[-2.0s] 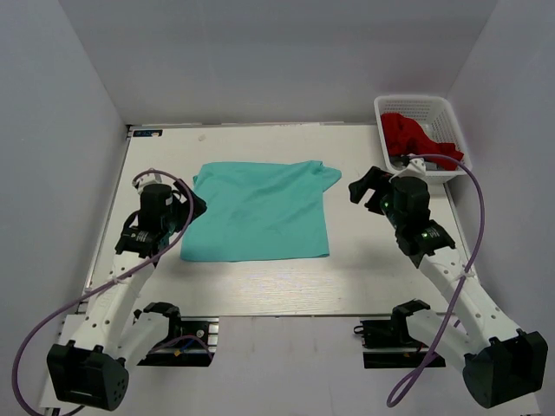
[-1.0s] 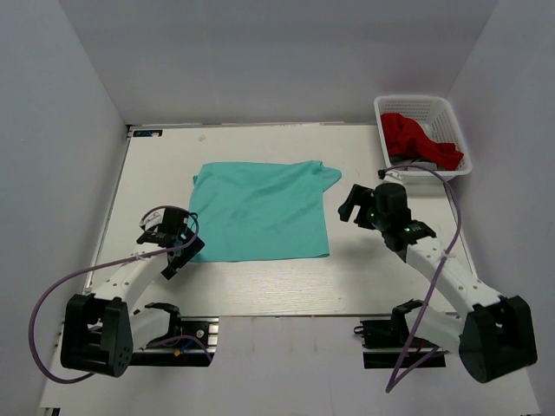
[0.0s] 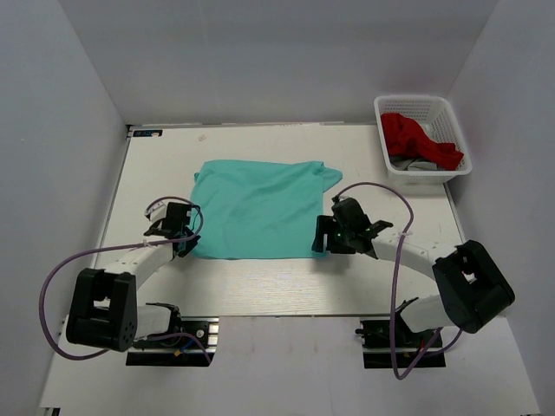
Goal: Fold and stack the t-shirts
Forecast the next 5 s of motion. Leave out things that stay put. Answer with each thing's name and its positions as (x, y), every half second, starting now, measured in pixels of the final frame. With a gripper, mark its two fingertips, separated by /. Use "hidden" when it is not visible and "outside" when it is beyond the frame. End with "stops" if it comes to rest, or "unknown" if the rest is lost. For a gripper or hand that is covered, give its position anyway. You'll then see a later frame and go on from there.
teal t-shirt: (259, 209) (259, 209) (263, 188) (267, 152) (269, 153) (262, 186) (261, 200) (275, 186) stops
robot's left gripper: (191, 245)/(191, 245) (193, 244)/(193, 244) (192, 188)/(192, 188) (166, 87)/(166, 87) (127, 66)/(127, 66) (107, 74)/(107, 74) (183, 84)/(183, 84) (208, 112)/(208, 112) (218, 115)/(219, 114) (211, 113)/(229, 102) (216, 166)/(236, 154)
robot's right gripper: (313, 248)/(333, 249) (313, 249)/(315, 249) (327, 191)/(327, 191) (367, 107)/(367, 107) (416, 85)/(416, 85) (416, 91)/(416, 91) (349, 90)/(349, 90) (332, 106)/(332, 106) (334, 108)/(334, 108) (326, 108)/(348, 110) (311, 159)/(333, 161)

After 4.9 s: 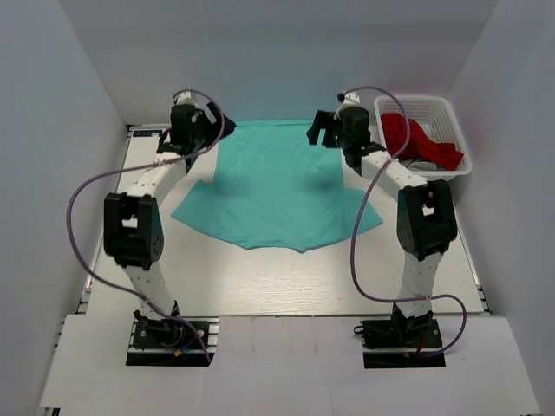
teal t-shirt: (278, 188) (278, 188) (278, 211) (272, 213) (271, 213) (273, 207) (270, 193) stops
robot's left gripper: (213, 136)/(233, 125) (208, 211)/(229, 198) (202, 180)/(222, 167) (212, 156)/(233, 147) (198, 199)/(221, 186) (206, 197)/(227, 184) (204, 172)/(225, 160) (195, 219)/(218, 204) (196, 284)/(218, 266) (213, 273)/(213, 273) (211, 269)/(211, 269)
robot's right gripper: (309, 133)/(332, 134) (312, 207)/(335, 209) (261, 284)/(281, 272) (229, 272)/(244, 254) (291, 195)/(316, 193) (321, 190)/(344, 194) (318, 187)/(340, 190) (332, 198)/(355, 206) (349, 207)/(370, 220) (360, 216)/(382, 230) (357, 239)/(373, 249)

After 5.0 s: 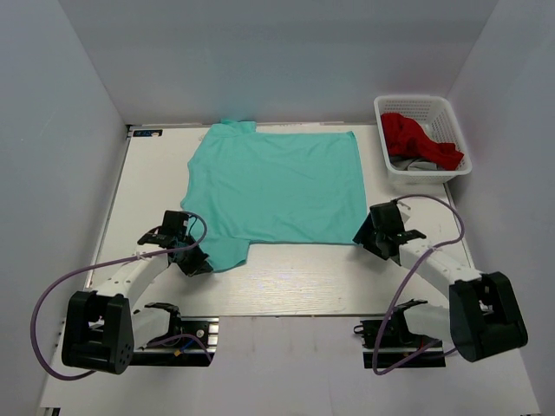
teal t-shirt: (270, 192) (271, 189) (273, 185) (273, 174) (273, 168) (272, 174) (270, 183) (265, 217) (264, 223) stops
robot's left gripper: (211, 269)/(211, 269) (213, 250)/(213, 250) (219, 206)/(219, 206) (217, 168)/(217, 168) (215, 151)/(222, 147) (203, 169)/(226, 160) (205, 200)/(226, 187) (191, 257)/(213, 239) (187, 198)/(209, 181) (190, 159)/(210, 147) (188, 166)/(204, 159)
robot's right gripper: (357, 239)/(373, 248) (362, 236)/(362, 236) (357, 209)/(357, 209) (354, 180)/(354, 180) (348, 160)/(358, 166) (328, 167)/(350, 175) (326, 191)/(348, 198) (326, 230)/(349, 237) (329, 185)/(354, 192) (332, 152)/(355, 158) (335, 151)/(358, 157)

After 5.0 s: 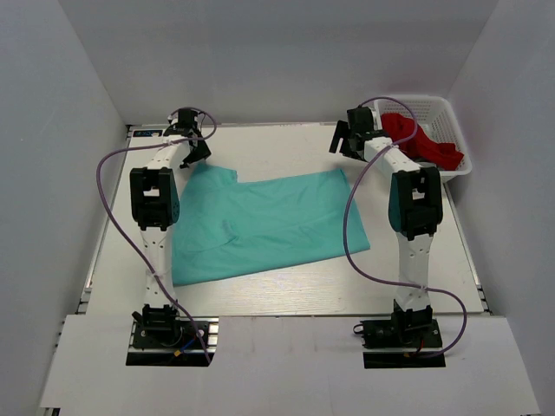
teal t-shirt: (264, 223) (264, 223) (264, 223) (264, 223) (264, 223) (265, 225) (265, 226) (267, 229) (268, 231) (268, 231) (268, 240)
robot's left gripper: (188, 166)/(204, 159) (199, 168)/(200, 168) (201, 168)/(201, 168) (202, 171)/(202, 171) (202, 172)/(202, 172) (203, 172)/(203, 172) (201, 179)/(201, 179) (202, 200)/(202, 200) (198, 200)/(198, 200) (191, 195)/(191, 195) (194, 245)/(194, 245)
robot's right gripper: (335, 151)/(358, 157) (338, 156)/(361, 161) (336, 165)/(351, 168) (339, 171)/(344, 172) (330, 167)/(342, 170) (341, 172)/(341, 172) (340, 177)/(340, 177) (344, 183)/(344, 183) (345, 181)/(345, 181) (350, 176)/(350, 176) (356, 204)/(357, 205)

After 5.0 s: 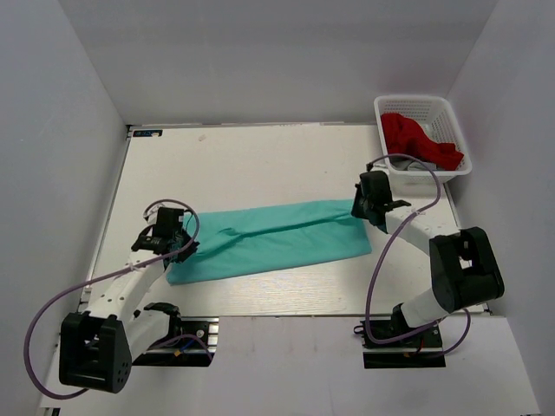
teal t-shirt: (268, 241) (268, 242) (268, 235) (270, 214) (280, 216) (282, 212) (282, 211) (282, 211) (283, 210) (281, 193) (280, 182)
robot's left gripper: (193, 249)/(193, 248) (184, 244)/(205, 225) (199, 245)/(220, 228) (226, 161)/(243, 146) (285, 143)/(300, 132) (266, 135)/(285, 125) (235, 256)/(259, 249) (243, 298)/(262, 295) (261, 287)/(261, 287) (262, 254)/(262, 254) (258, 202)/(258, 202)
robot's right gripper: (356, 208)/(358, 208) (350, 205)/(376, 211) (322, 210)/(344, 213) (299, 246)/(320, 243) (275, 294)/(288, 279) (277, 276)/(294, 262) (304, 285)/(326, 280) (303, 291)/(323, 290) (313, 289)/(313, 289) (306, 251)/(306, 251) (303, 199)/(303, 199)

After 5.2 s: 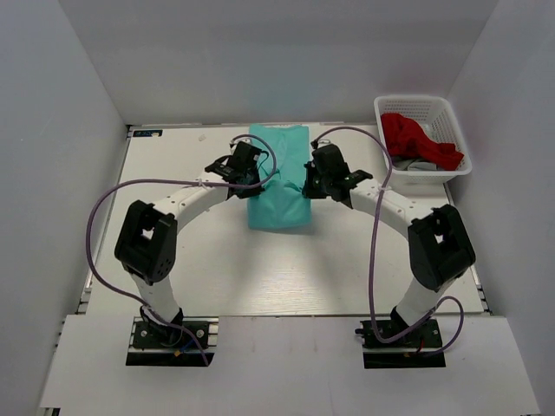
teal t-shirt: (279, 178) (280, 170) (280, 165) (280, 163) (279, 163) (279, 163) (281, 164) (283, 179) (280, 220) stops
robot's left gripper: (257, 192)/(257, 192) (259, 177)/(259, 177) (259, 166)/(259, 166) (257, 164)/(257, 164) (235, 162)/(259, 156) (236, 201)/(258, 195) (248, 202)/(254, 200) (252, 219)/(252, 219) (257, 222)/(257, 222) (252, 214)/(252, 214) (242, 195)/(242, 195)
robot's right gripper: (304, 192)/(304, 192) (303, 178)/(303, 178) (305, 164)/(305, 164) (306, 159)/(306, 159) (296, 156)/(315, 155) (304, 197)/(322, 199) (300, 201)/(310, 203) (307, 217)/(307, 217) (319, 236)/(319, 236) (315, 222)/(315, 222) (304, 195)/(304, 195)

